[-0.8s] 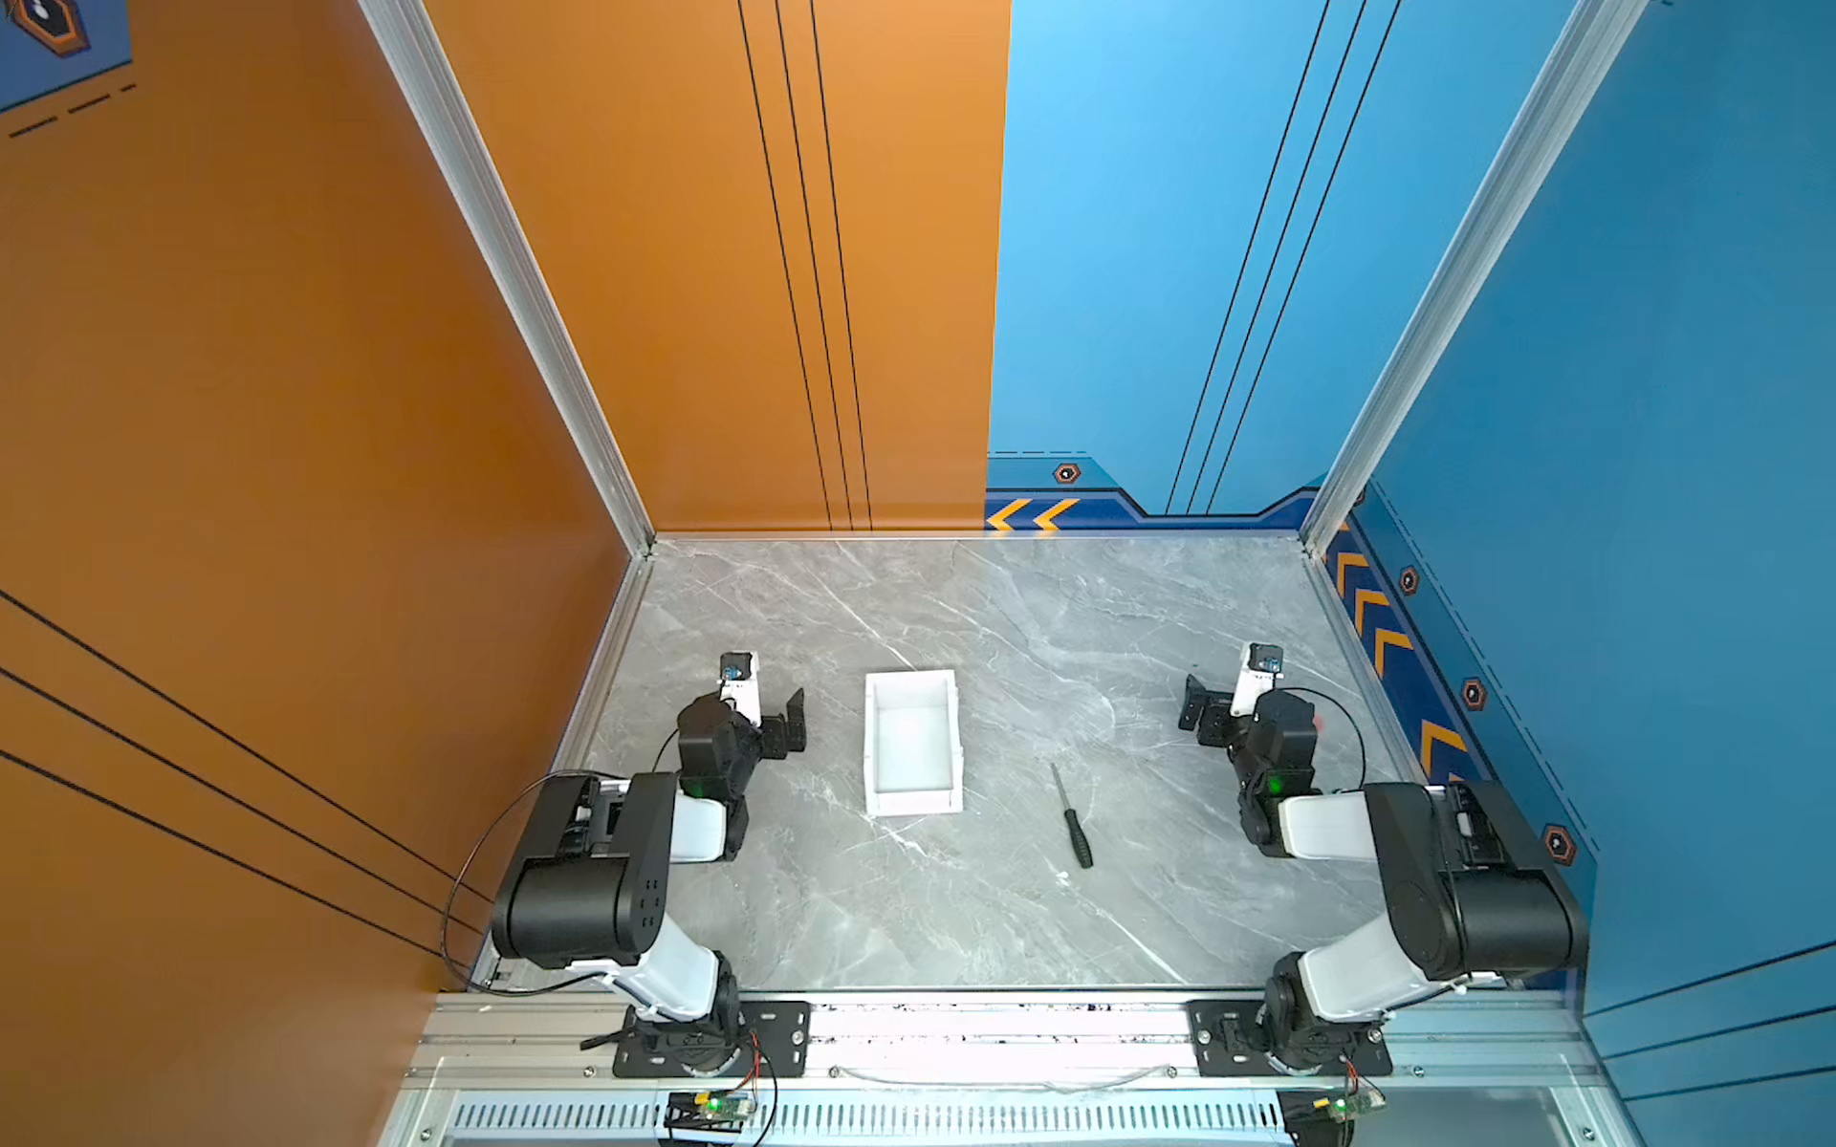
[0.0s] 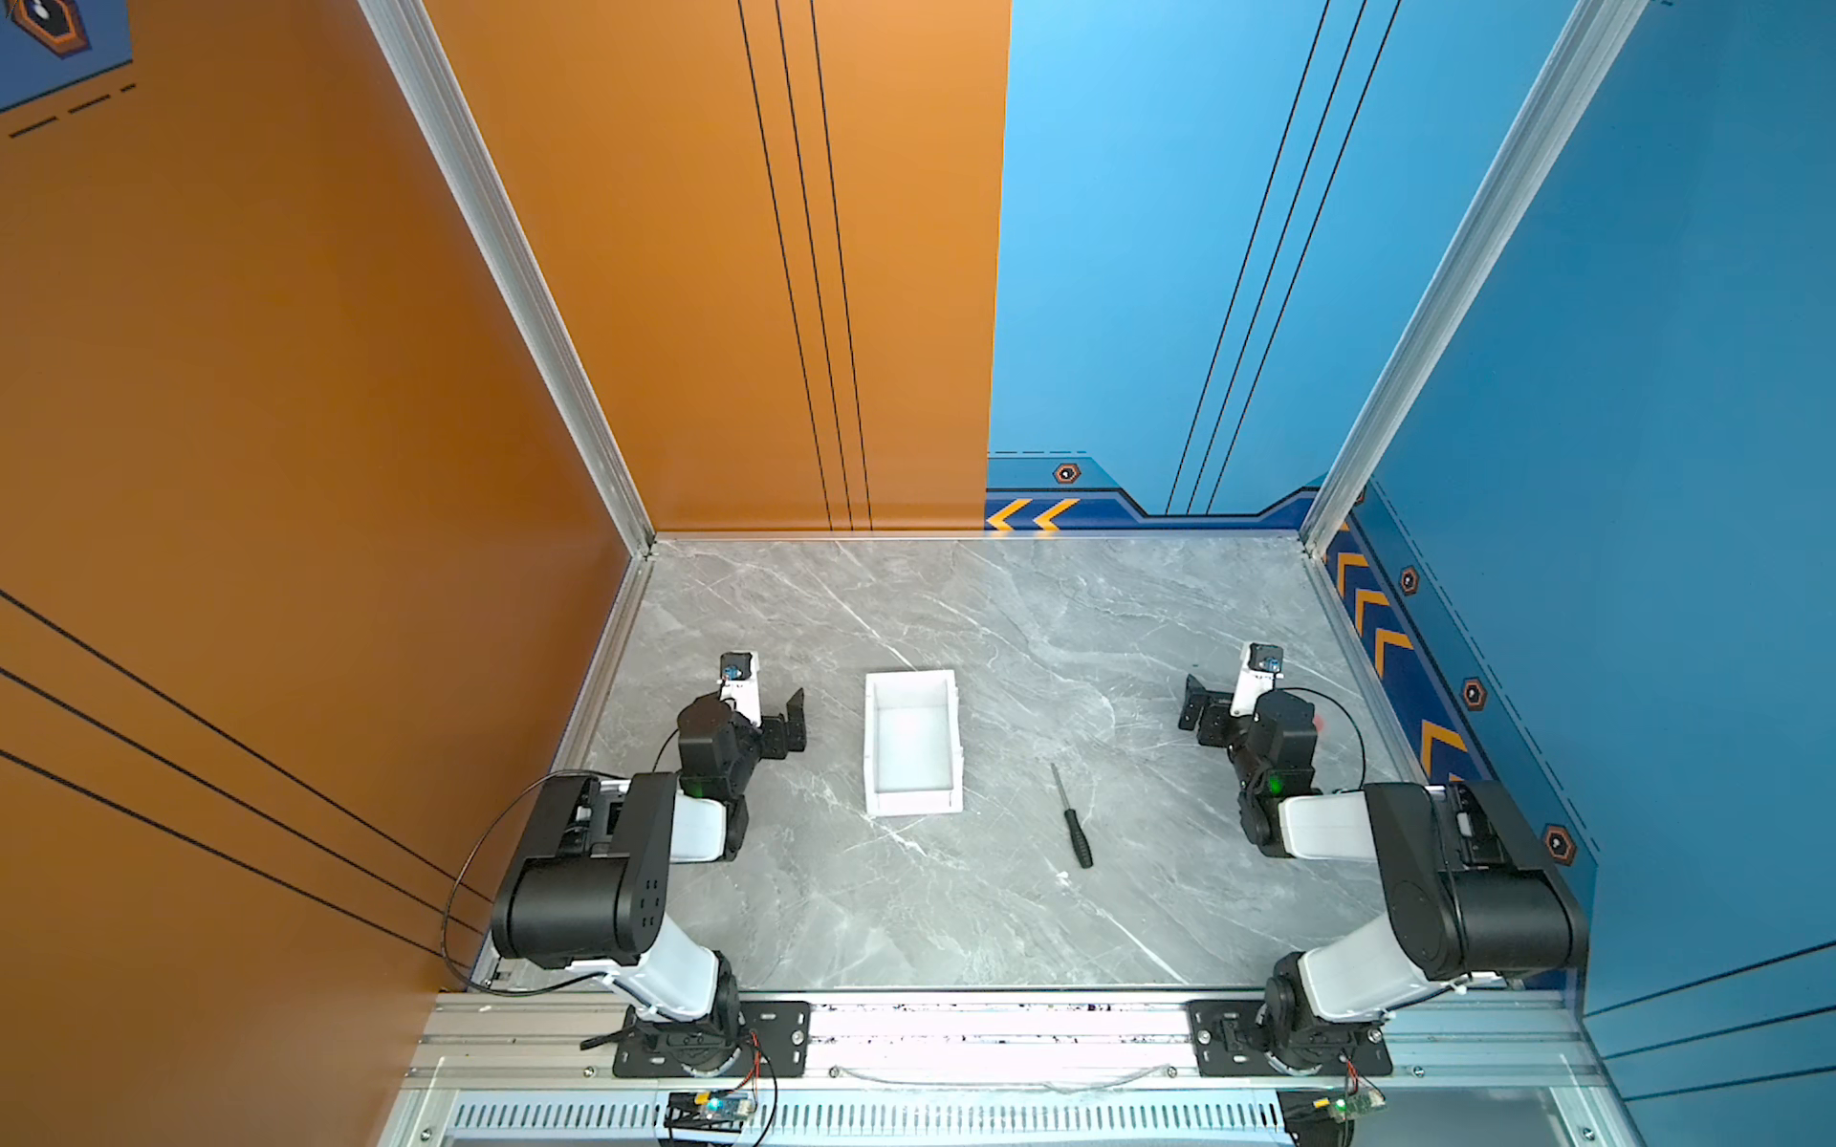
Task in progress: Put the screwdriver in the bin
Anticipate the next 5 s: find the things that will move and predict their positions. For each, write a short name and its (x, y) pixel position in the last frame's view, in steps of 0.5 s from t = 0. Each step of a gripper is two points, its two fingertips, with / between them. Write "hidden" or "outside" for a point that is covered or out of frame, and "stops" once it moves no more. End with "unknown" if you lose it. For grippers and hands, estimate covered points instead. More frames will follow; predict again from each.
robot's left gripper: (735, 689)/(801, 693) (740, 689)/(806, 694) (728, 671)/(798, 675) (713, 636)/(786, 643) (741, 631)/(812, 652) (778, 674)/(842, 699) (788, 679)/(850, 706) (793, 679)/(856, 707) (794, 678)/(856, 707) (774, 695)/(840, 726) (763, 700)/(830, 729)
robot's right gripper: (1190, 679)/(1260, 686) (1191, 679)/(1260, 686) (1204, 654)/(1277, 664) (1198, 628)/(1264, 656) (1096, 760)/(1159, 763) (1072, 830)/(1116, 822) (1069, 843)/(1101, 837) (1066, 842)/(1090, 838) (1067, 841)/(1081, 839) (1075, 810)/(1089, 808) (1020, 749)/(1034, 745)

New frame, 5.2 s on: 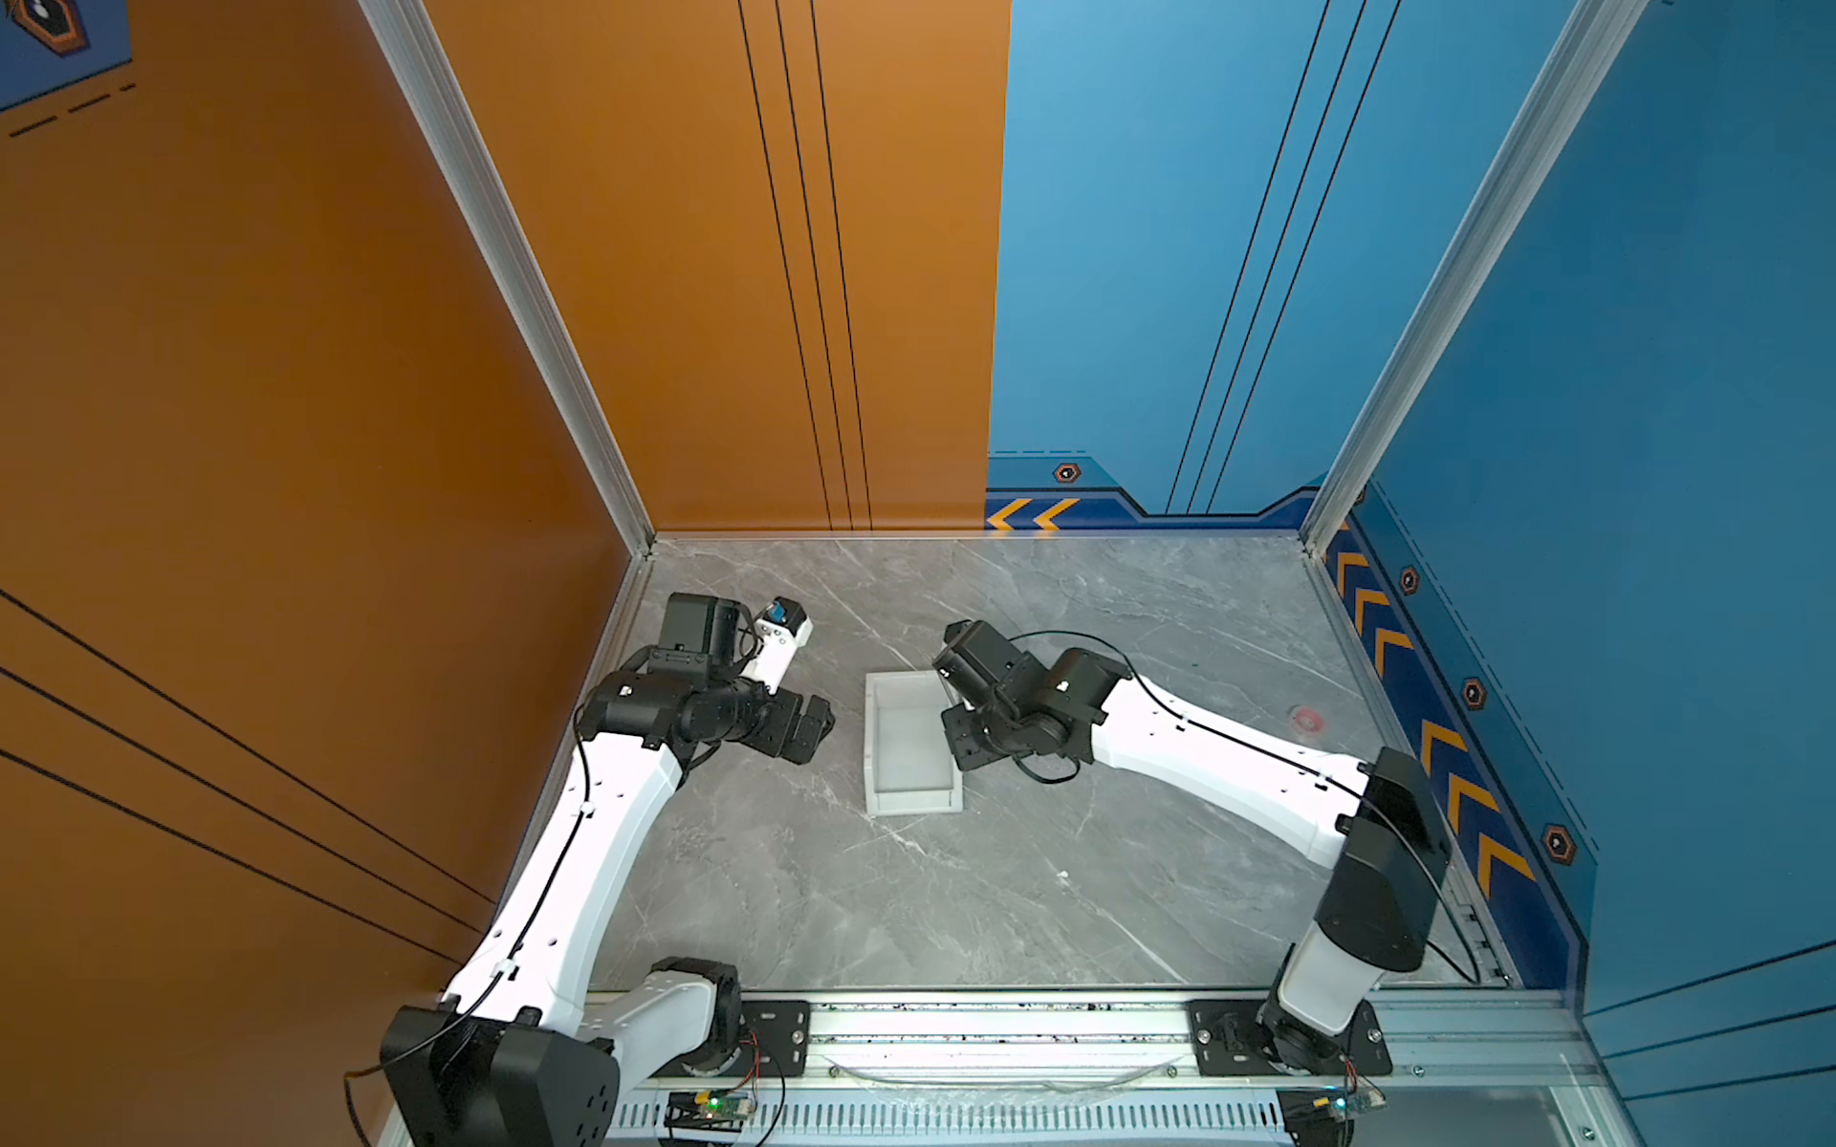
robot's left gripper: (762, 696)/(829, 724) (755, 661)/(825, 684) (759, 662)/(828, 684) (764, 664)/(832, 685) (764, 664)/(832, 686) (767, 666)/(834, 687) (749, 678)/(818, 686) (704, 699)/(775, 686) (701, 715)/(771, 707) (725, 714)/(793, 712) (726, 695)/(796, 696)
robot's right gripper: (959, 738)/(973, 733) (905, 756)/(918, 750) (909, 753)/(922, 748) (910, 753)/(924, 747) (910, 755)/(928, 748) (896, 719)/(935, 706) (960, 672)/(1027, 657) (1135, 664)/(1213, 676) (1199, 675)/(1279, 696) (1199, 684)/(1280, 698) (1226, 698)/(1301, 717)

